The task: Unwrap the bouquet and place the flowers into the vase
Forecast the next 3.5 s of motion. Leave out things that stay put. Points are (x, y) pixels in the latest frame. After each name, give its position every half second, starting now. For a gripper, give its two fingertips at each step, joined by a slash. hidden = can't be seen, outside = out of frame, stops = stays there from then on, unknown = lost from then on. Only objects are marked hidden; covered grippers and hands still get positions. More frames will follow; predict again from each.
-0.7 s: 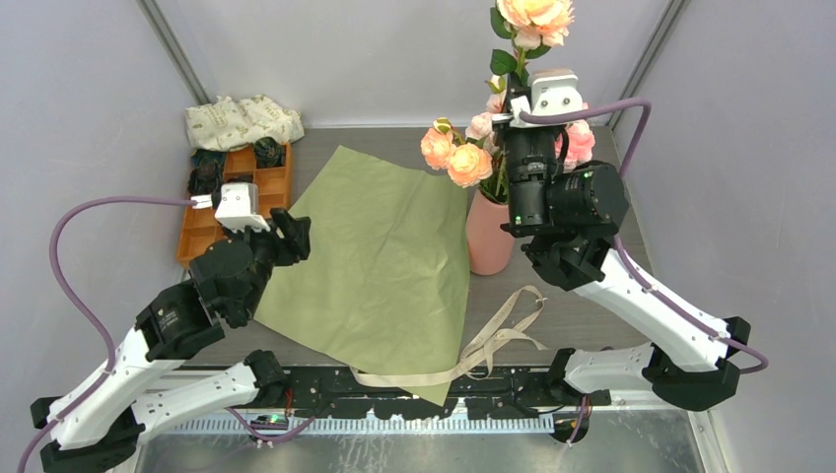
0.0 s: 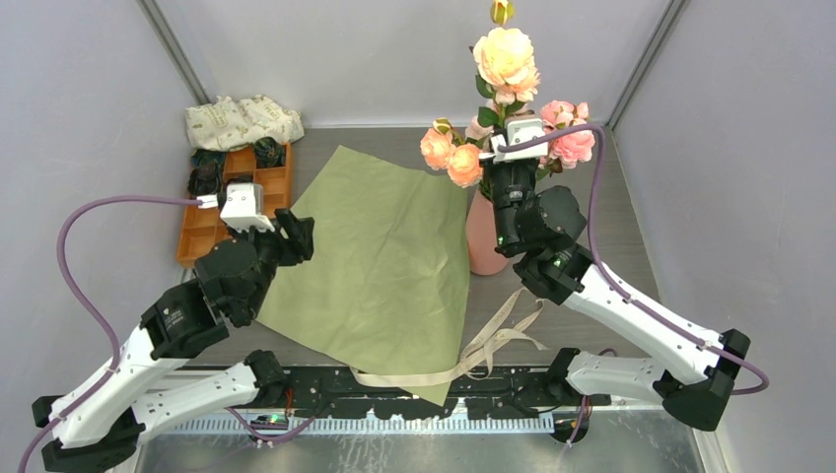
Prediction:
peach rose stem with bud: (504, 91) (502, 119) (500, 138) (497, 145) stops
robot's left gripper: (285, 218)/(313, 217) (291, 218)/(318, 217) (294, 217)/(321, 217) (299, 218)/(326, 218) (301, 219)/(329, 219) (304, 220)/(332, 220) (288, 221)/(318, 220) (251, 223)/(283, 218)
robot's right gripper: (498, 121)/(501, 120) (494, 155)/(497, 154) (501, 174)/(504, 174) (495, 184)/(519, 184) (498, 188)/(546, 190) (542, 199)/(585, 211) (607, 209)/(644, 231) (626, 219)/(665, 246)

